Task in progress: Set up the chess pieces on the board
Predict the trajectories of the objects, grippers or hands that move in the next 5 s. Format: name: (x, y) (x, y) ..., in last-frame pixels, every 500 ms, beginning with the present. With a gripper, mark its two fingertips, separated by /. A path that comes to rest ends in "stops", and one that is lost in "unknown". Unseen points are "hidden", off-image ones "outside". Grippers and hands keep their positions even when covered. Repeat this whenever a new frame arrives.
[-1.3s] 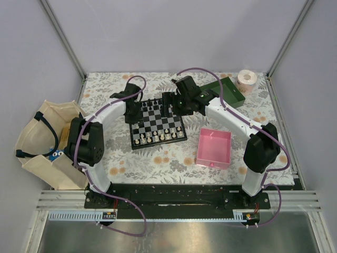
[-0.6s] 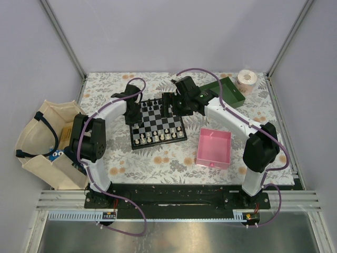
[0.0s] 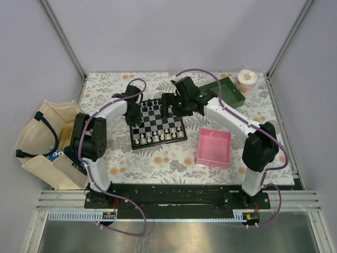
white chess pawn: (137, 125) (136, 127) (135, 129) (136, 132) (136, 134) stops
robot's left gripper: (135, 126)/(139, 125) (136, 126)/(138, 126) (134, 129)/(136, 129) (135, 133)/(136, 133) (136, 135)/(137, 135) (134, 135)/(138, 135) (132, 133)/(138, 132) (124, 125)/(140, 122) (116, 118)/(133, 112) (113, 115)/(129, 109) (112, 115)/(129, 109)
robot's right gripper: (162, 117)/(178, 115) (162, 117)/(178, 115) (162, 117)/(177, 116) (162, 117)/(177, 116) (162, 118)/(177, 116) (162, 118)/(177, 116) (162, 118)/(177, 117) (164, 119)/(179, 118) (177, 115)/(193, 116) (194, 101)/(212, 102) (223, 96)/(241, 101)

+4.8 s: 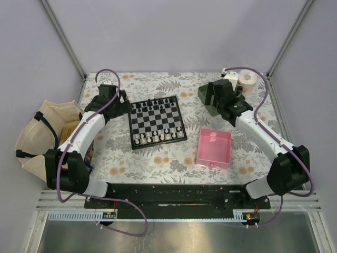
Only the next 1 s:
robot's right gripper: (212, 98)/(230, 100) (240, 95)/(257, 103) (228, 95)/(245, 101)

